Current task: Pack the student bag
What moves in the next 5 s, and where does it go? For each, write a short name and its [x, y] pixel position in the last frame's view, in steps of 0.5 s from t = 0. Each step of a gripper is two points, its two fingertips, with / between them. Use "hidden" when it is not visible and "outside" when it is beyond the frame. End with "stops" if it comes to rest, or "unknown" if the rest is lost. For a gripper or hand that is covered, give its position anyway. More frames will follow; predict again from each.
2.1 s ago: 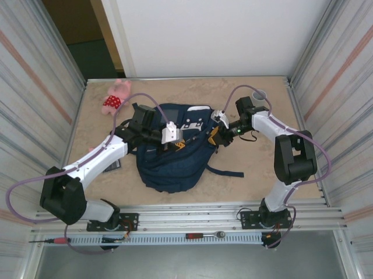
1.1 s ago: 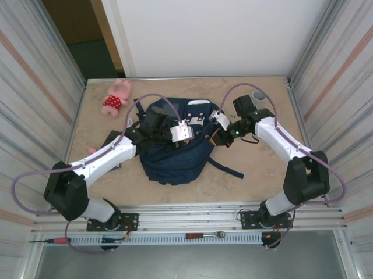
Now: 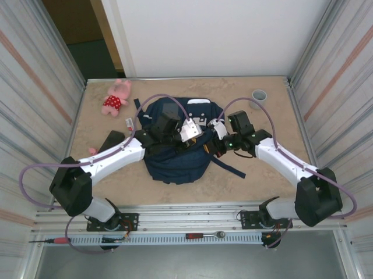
navy blue backpack: [180, 139] [186, 137] [187, 135] [189, 135] stops
left gripper: [196, 141]/[193, 144] [206, 133]/[203, 139] [208, 127]/[205, 135] [207, 128]/[204, 136] [206, 133]/[202, 140] [200, 142]/[197, 152] [192, 156]/[191, 167] [195, 154]/[194, 165] [198, 153]/[197, 164] [202, 153]/[201, 162] [201, 153]/[200, 160]
right gripper: [204, 146]/[208, 153] [203, 146]/[204, 154] [204, 140]/[203, 148] [214, 126]/[214, 135] [209, 128]/[217, 141] [207, 131]/[215, 143] [205, 133]/[213, 145] stops

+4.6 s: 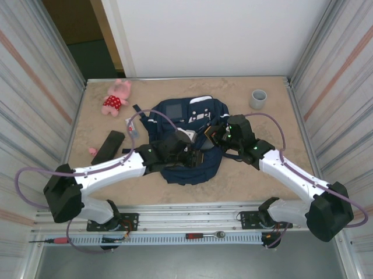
navy blue backpack: [189, 138] [189, 138] [189, 139] [189, 139] [189, 139] [190, 137] [192, 136] [197, 135] stops
left gripper: [203, 153]/[202, 162] [200, 152]/[199, 159] [196, 155]/[194, 162] [191, 157]/[190, 164] [187, 155]/[186, 163] [183, 156]/[181, 164] [180, 155]/[179, 163] [171, 154]/[171, 163] [195, 161]/[194, 170] [197, 156]/[195, 165] [196, 156]/[194, 164]
right gripper: [205, 133]/[212, 144] [205, 132]/[212, 144] [203, 134]/[212, 147] [202, 136]/[212, 150] [202, 137]/[210, 147] [205, 134]/[212, 144] [208, 133]/[216, 142] [217, 130]/[224, 139] [210, 128]/[217, 138] stops

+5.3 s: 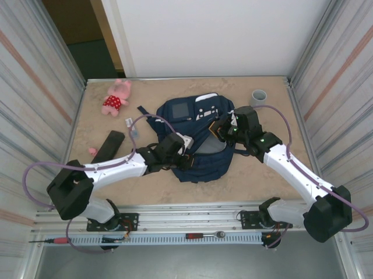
left gripper: [194, 158]/[192, 166] [193, 157]/[191, 165] [191, 157]/[190, 165] [186, 155]/[184, 164] [181, 154]/[179, 163] [175, 147]/[175, 155] [170, 130]/[170, 137] [164, 122]/[165, 131] [158, 132]/[161, 141] [141, 128]/[142, 138] [127, 133]/[116, 139]
right gripper: [209, 128]/[217, 138] [204, 132]/[214, 144] [199, 136]/[210, 149] [202, 137]/[211, 147] [202, 135]/[213, 147] [204, 132]/[213, 143] [204, 123]/[214, 132] [199, 122]/[208, 132] [197, 134]/[208, 147] [204, 136]/[219, 148] [206, 130]/[213, 141]

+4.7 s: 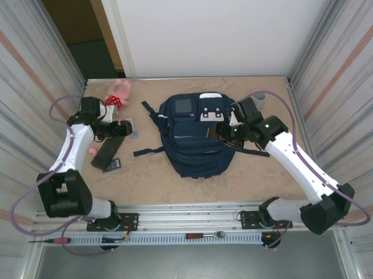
black pencil case: [108, 151] [108, 151] [108, 151] [111, 144] [114, 138] [133, 148] [141, 149] [147, 148] [164, 138] [199, 124] [230, 118]
left gripper: [131, 123]/[132, 133] [125, 141]/[105, 143] [123, 142]/[105, 144] [122, 132]/[108, 136] [122, 122]/[110, 129] [131, 133]/[119, 150] [136, 137]/[129, 157] [140, 136]/[137, 158] [145, 127]/[145, 144] [164, 127]/[165, 134] [196, 153]/[191, 160]
right gripper: [207, 133]/[224, 145] [206, 128]/[206, 138] [201, 129]/[201, 139] [197, 129]/[197, 139] [192, 129]/[192, 139] [163, 148]/[166, 159] [149, 153]/[154, 163] [148, 149]/[152, 159] [168, 139]/[169, 149] [207, 128]/[208, 138] [237, 124]/[245, 136]

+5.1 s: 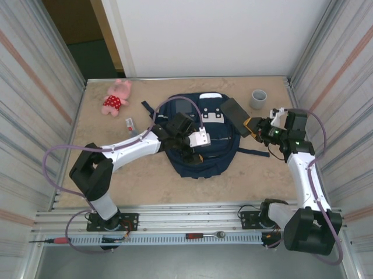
black pencil case: [237, 117] [236, 121] [237, 121] [237, 123] [235, 128] [233, 133] [228, 136] [207, 130] [186, 125] stops
left gripper: [203, 158]/[196, 165] [204, 160]/[198, 166] [204, 150]/[199, 154] [205, 144]/[200, 148] [203, 132]/[198, 137] [201, 119]/[195, 125] [199, 108]/[194, 115] [200, 104]/[195, 111] [202, 99]/[196, 107] [200, 98]/[195, 106] [198, 98]/[194, 106]
right gripper: [244, 123]/[252, 136] [243, 126]/[252, 139] [244, 127]/[252, 140] [243, 129]/[252, 142] [242, 134]/[251, 147] [240, 138]/[250, 151] [234, 140]/[244, 153] [210, 132]/[217, 143] [186, 123]/[191, 133] [184, 124]/[191, 136] [188, 130]/[198, 143]

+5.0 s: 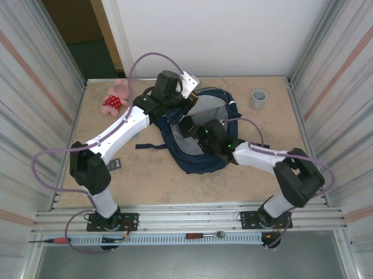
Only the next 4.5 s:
small clear pack with red and white label: [132, 128] [132, 128] [132, 128] [132, 128] [132, 128] [132, 128] [132, 128] [130, 130] [150, 118] [177, 128]
left gripper: [198, 98]/[194, 106] [201, 122]/[195, 130] [184, 123]/[180, 130] [162, 117]/[161, 126] [141, 112]/[142, 121] [140, 124]/[125, 132] [140, 128]/[126, 133] [136, 131]/[126, 135] [154, 123]/[147, 128] [174, 137]/[168, 144]
right gripper: [188, 130]/[198, 143] [209, 114]/[207, 125] [206, 117]/[204, 126] [196, 124]/[198, 133] [186, 131]/[191, 139] [182, 131]/[186, 140] [181, 131]/[186, 139] [180, 130]/[185, 139] [186, 123]/[189, 132] [188, 120]/[192, 129]

